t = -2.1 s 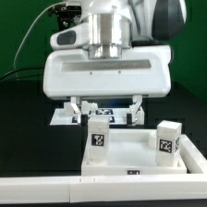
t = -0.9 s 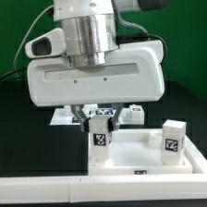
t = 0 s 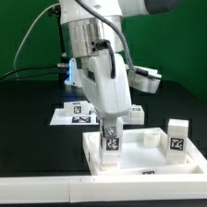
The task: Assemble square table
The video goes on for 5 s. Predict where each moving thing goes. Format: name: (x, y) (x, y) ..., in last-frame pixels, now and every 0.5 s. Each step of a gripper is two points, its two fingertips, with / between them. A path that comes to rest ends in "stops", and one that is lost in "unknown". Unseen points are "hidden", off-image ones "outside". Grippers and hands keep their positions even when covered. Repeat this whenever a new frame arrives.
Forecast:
white square tabletop: (136, 155) (136, 155) (136, 155) (136, 155) (136, 155) (139, 157) (141, 158) (141, 158) (141, 158) (145, 159) (145, 159)
white table leg: (111, 143) (112, 144) (112, 144) (110, 145) (110, 145) (110, 146) (111, 147) (112, 147) (111, 148) (111, 147) (113, 147)
white table leg: (177, 142) (177, 142) (177, 142) (177, 142) (177, 142) (180, 144) (181, 146) (181, 146) (181, 146) (183, 148) (183, 148)
gripper: (105, 131)/(109, 136) (99, 132)/(127, 137) (88, 135)/(130, 134) (97, 137)/(122, 136) (100, 136)/(117, 138) (105, 136)/(112, 141) (94, 134)/(123, 140) (89, 135)/(130, 137) (99, 137)/(124, 136) (105, 135)/(121, 138) (118, 136)/(121, 142)

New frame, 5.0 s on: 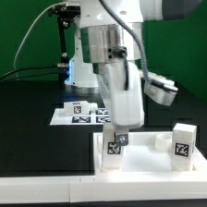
gripper: (118, 136)/(121, 142) (107, 136)/(125, 145) (96, 137)/(133, 144) (94, 140)/(124, 142) (99, 139)/(114, 143) (101, 138)/(104, 143) (103, 137)/(104, 144) (96, 136)/(123, 144) (87, 140)/(128, 140) (95, 142)/(121, 142) (102, 139)/(115, 143)

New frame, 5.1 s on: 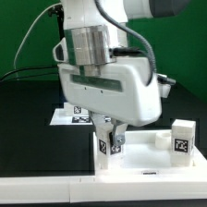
white square tabletop: (144, 157) (144, 158) (144, 158) (144, 159) (144, 159) (144, 159) (144, 159) (144, 159) (144, 159) (143, 157) (139, 157)
white table leg: (110, 147) (112, 148) (110, 149) (110, 149) (110, 149) (110, 149) (110, 149) (110, 149) (110, 149) (109, 147) (103, 146)
white table leg: (183, 144) (184, 148) (183, 148) (182, 148) (182, 148) (182, 148) (182, 148) (182, 148) (182, 148) (181, 146) (175, 147)
gripper: (104, 138)/(115, 142) (112, 139)/(111, 146) (114, 138)/(108, 149) (119, 115)/(113, 127) (125, 112)/(121, 124) (131, 108)/(129, 120) (137, 115)/(137, 126) (137, 121)/(138, 131) (134, 133)/(135, 146) (134, 138)/(135, 142) (134, 139)/(135, 140)

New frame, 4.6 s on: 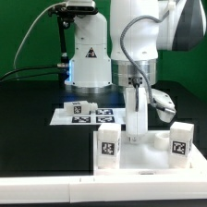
white square tabletop: (143, 157) (136, 157) (124, 154) (120, 149) (112, 147) (115, 144) (114, 139) (112, 140) (116, 144) (130, 151) (137, 154)
white table leg: (109, 147) (102, 146) (106, 148) (122, 144) (140, 136) (155, 124) (149, 110) (146, 108) (150, 112) (161, 118) hidden
white table leg: (181, 146) (173, 146) (166, 137) (161, 128) (146, 118) (125, 107) hidden hidden hidden hidden hidden
gripper: (134, 139)/(135, 141) (132, 139)/(132, 140) (101, 139)/(102, 140) (85, 138)/(87, 139) (72, 143)/(74, 143) (69, 150)/(71, 149) (72, 151)/(74, 150) (90, 156)/(91, 155) (119, 159)/(119, 158) (120, 162)/(121, 161) (144, 166)/(144, 165)

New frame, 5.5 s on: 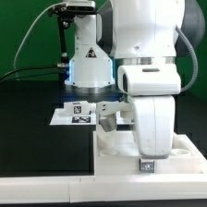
white table leg: hidden hidden (137, 114) (137, 114) (137, 114) (137, 114) (137, 114) (137, 114) (137, 114) (137, 114) (127, 104)
gripper: (145, 170)/(145, 169) (139, 145)/(142, 139) (127, 135)/(151, 130) (122, 99)/(159, 97) (126, 96)/(163, 94) (121, 83)/(153, 82) (120, 92)/(150, 92) (122, 100)/(150, 100) (126, 114)/(153, 113) (124, 117)/(150, 117) (124, 108)/(136, 108)

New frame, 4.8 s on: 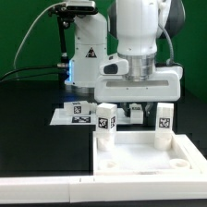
white table leg: (136, 114) (113, 90) (103, 96) (58, 114) (55, 117) (40, 122) (34, 125) stops
gripper: (131, 117)/(143, 116) (108, 94)/(120, 93) (104, 95)/(117, 94) (50, 118)/(63, 117) (40, 124)/(53, 123) (26, 128)/(38, 127) (24, 122)/(52, 119) (29, 121)/(58, 117) (7, 114)/(41, 111) (13, 119)/(45, 117) (14, 124)/(45, 123)

